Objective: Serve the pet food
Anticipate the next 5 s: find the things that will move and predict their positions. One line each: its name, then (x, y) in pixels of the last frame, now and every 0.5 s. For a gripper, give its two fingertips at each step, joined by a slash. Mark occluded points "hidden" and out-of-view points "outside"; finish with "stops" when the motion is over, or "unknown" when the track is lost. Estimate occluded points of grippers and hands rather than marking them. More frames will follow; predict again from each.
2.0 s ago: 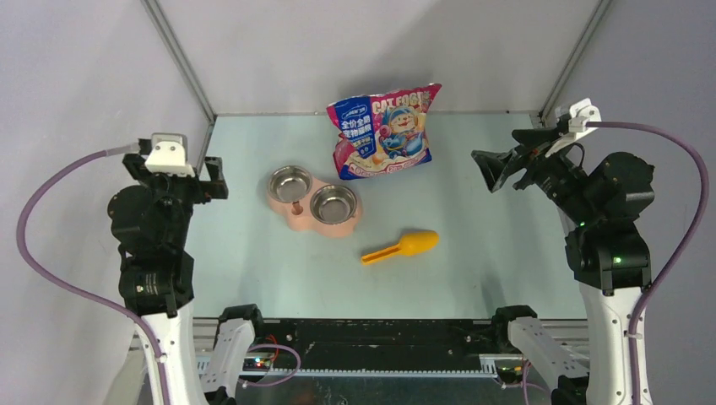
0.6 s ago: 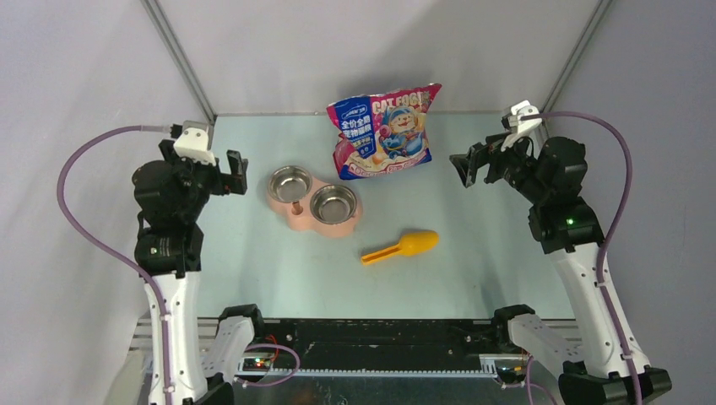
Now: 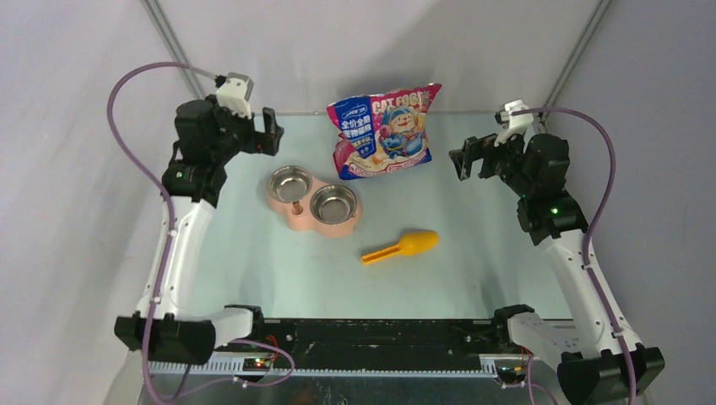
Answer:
cat food bag: (383, 133) (383, 133) (383, 133) (383, 133) (384, 133) (400, 133) (421, 134) (435, 134) stops
robot's left gripper: (248, 120)/(282, 129) (273, 112)/(303, 110) (296, 131)/(324, 127) (309, 137)/(335, 133) (318, 145)/(344, 141) (331, 142)/(357, 139) (366, 142)/(391, 142) (366, 144)/(391, 143) (353, 127)/(378, 124) (364, 137)/(387, 132) (370, 148)/(391, 141)
robot's right gripper: (450, 151)/(483, 139) (449, 153)/(481, 143) (459, 152)/(491, 144) (464, 152)/(494, 148) (464, 152)/(494, 149) (470, 151)/(499, 149) (470, 154)/(498, 151) (485, 148)/(511, 150) (504, 141)/(516, 160) (498, 102)/(504, 121) (461, 105)/(465, 121)

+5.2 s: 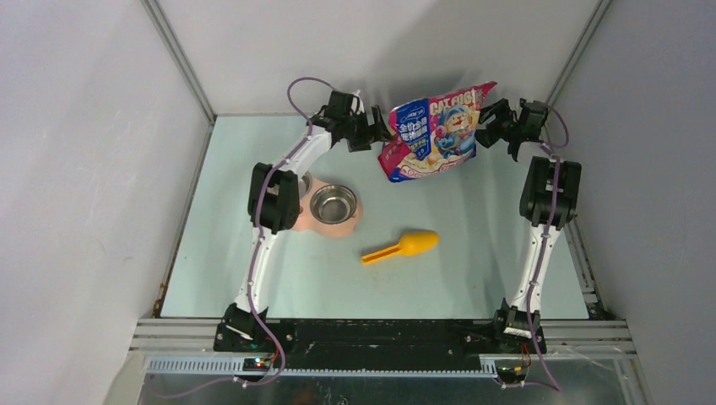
cat food bag: (435, 134) (432, 138) (429, 141) (440, 147) (452, 153) (464, 160) stops
robot's left gripper: (372, 148)/(393, 141) (374, 151)/(395, 143) (375, 149)/(396, 140) (386, 147)/(407, 139) (409, 158)/(431, 153) (390, 162)/(412, 157) (339, 125)/(365, 126) (290, 162)/(319, 174) (287, 193)/(304, 217) (301, 206)/(305, 233) (298, 211)/(297, 234)
robot's right gripper: (463, 115)/(467, 131) (462, 127)/(468, 141) (460, 141)/(467, 155) (464, 163)/(471, 179) (495, 175)/(503, 193) (524, 185)/(539, 202) (527, 175)/(549, 189) (514, 175)/(551, 177) (461, 187)/(486, 154) (419, 229)/(430, 193) (421, 229)/(432, 191)

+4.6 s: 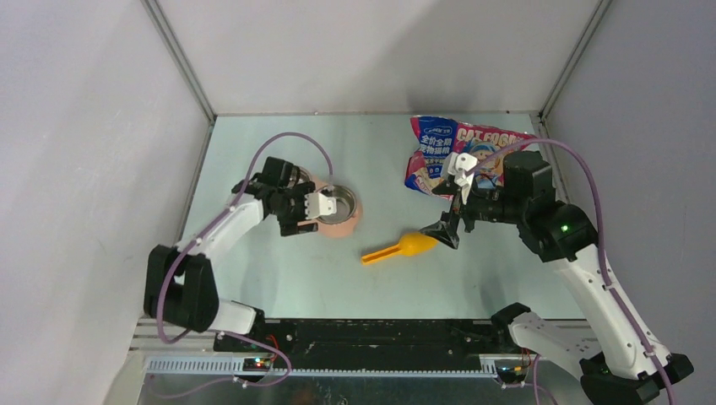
pink double pet bowl: (314, 201) (314, 201) (314, 201) (311, 195) (308, 182) (306, 165) (304, 163) stops
robot's left gripper: (301, 205)/(302, 230) (297, 212)/(297, 234) (300, 217)/(300, 231) (300, 216)/(302, 223) (300, 196)/(303, 202) (303, 179)/(307, 185) (303, 178)/(308, 183) (295, 171)/(310, 188) (306, 165)/(322, 190) (368, 228)/(368, 259) (378, 244)/(378, 269)
robot's right gripper: (420, 229)/(431, 192) (421, 230)/(432, 193) (421, 231)/(431, 193) (420, 234)/(430, 196) (421, 236)/(431, 197) (421, 236)/(431, 197) (421, 235)/(431, 197) (420, 234)/(431, 197) (421, 234)/(431, 196) (441, 219)/(461, 181) (449, 218)/(472, 182)

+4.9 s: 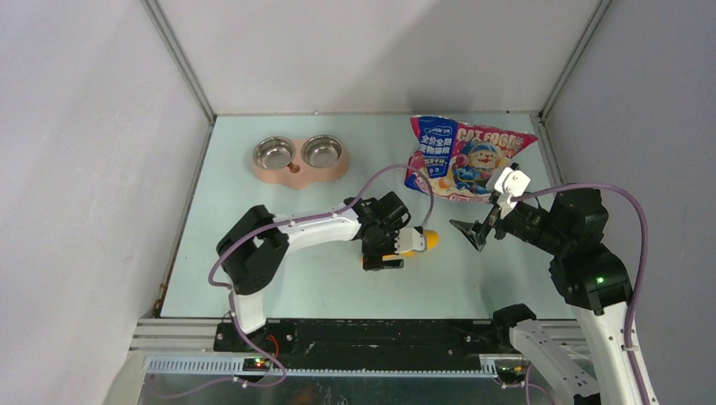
orange plastic scoop: (404, 246) (404, 246) (384, 244) (331, 226) (290, 216) (281, 211) stops
robot's left gripper: (378, 243)/(378, 269) (377, 255)/(377, 265) (361, 253)/(362, 258) (302, 238)/(304, 242) (265, 234)/(268, 237) (256, 230)/(259, 234) (251, 226)/(258, 235) (241, 186)/(261, 208) (288, 122)/(315, 152) (369, 127)/(388, 158) (391, 135)/(417, 152)
robot's right gripper: (449, 218)/(473, 182) (449, 218)/(472, 182) (448, 218)/(471, 182) (444, 222)/(465, 185) (442, 221)/(463, 184) (442, 221)/(462, 184) (441, 222)/(462, 185) (442, 214)/(466, 178) (484, 133)/(523, 120) (506, 114)/(544, 111) (465, 118)/(500, 106)

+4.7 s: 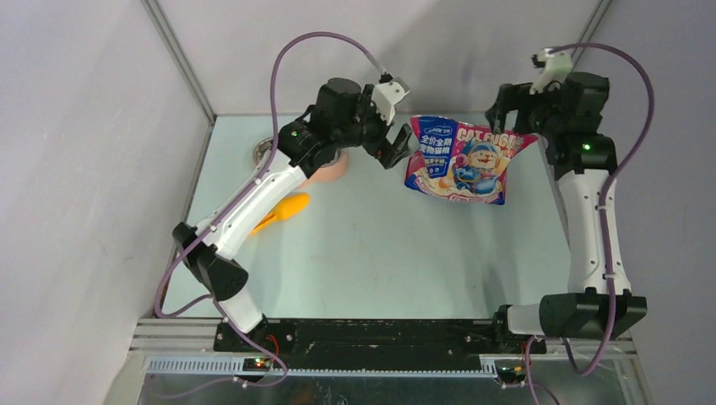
cat food bag: (464, 160) (464, 160) (464, 160) (464, 160) (464, 160) (455, 167) (438, 180) (424, 190) (418, 194) stops
robot's left gripper: (388, 124)/(411, 151) (398, 138)/(426, 149) (413, 151)/(437, 150) (401, 172)/(419, 176) (384, 198)/(397, 212) (381, 201)/(394, 216) (379, 197)/(395, 211) (365, 173)/(385, 183) (356, 166)/(373, 175) (364, 135)/(383, 131) (370, 140)/(388, 133)
robot's right gripper: (486, 113)/(522, 107) (464, 123)/(499, 112) (484, 113)/(521, 106) (513, 109)/(543, 117) (493, 125)/(511, 139) (478, 140)/(493, 151) (470, 157)/(486, 168) (442, 186)/(458, 194) (450, 174)/(470, 175) (427, 92)/(456, 79) (403, 110)/(429, 98)

